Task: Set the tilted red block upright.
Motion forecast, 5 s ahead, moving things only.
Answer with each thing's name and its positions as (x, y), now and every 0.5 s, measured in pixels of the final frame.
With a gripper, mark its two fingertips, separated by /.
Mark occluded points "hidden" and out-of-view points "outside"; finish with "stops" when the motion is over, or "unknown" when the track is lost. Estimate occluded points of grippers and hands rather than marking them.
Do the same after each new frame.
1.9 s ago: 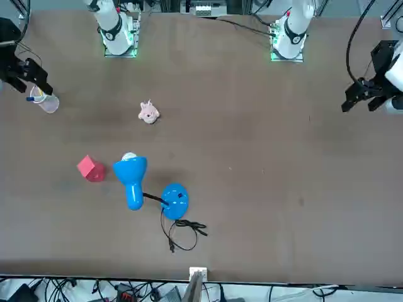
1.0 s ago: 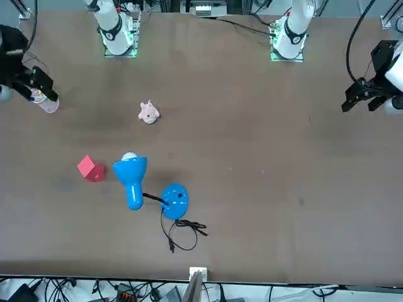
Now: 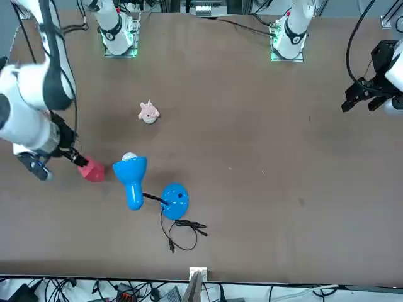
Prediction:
left gripper: (85, 165)/(79, 157) (85, 168)/(82, 160) (85, 171)/(86, 163) (84, 174)/(88, 165) (83, 176)/(88, 166) (84, 177)/(89, 167) (86, 178)/(91, 167) (87, 178)/(92, 168) stops

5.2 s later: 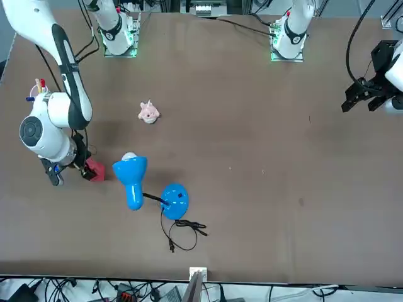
left gripper: (90, 179)/(94, 168) (90, 176)/(93, 165) (94, 168)/(92, 160) (96, 163)/(92, 156) (97, 165)/(93, 157) (97, 165)/(93, 157) (97, 166)/(93, 157) stops

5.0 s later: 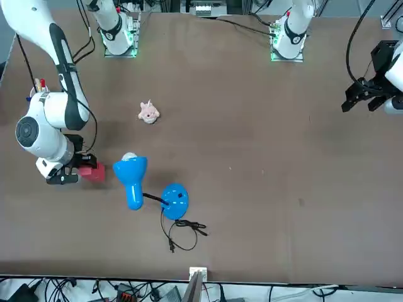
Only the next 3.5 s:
left gripper: (96, 168)/(93, 159) (97, 169)/(94, 160) (98, 170)/(94, 161) (93, 171)/(90, 161) (88, 169)/(85, 160) (80, 165)/(73, 157) (64, 150)/(42, 149) (52, 125)/(25, 125)

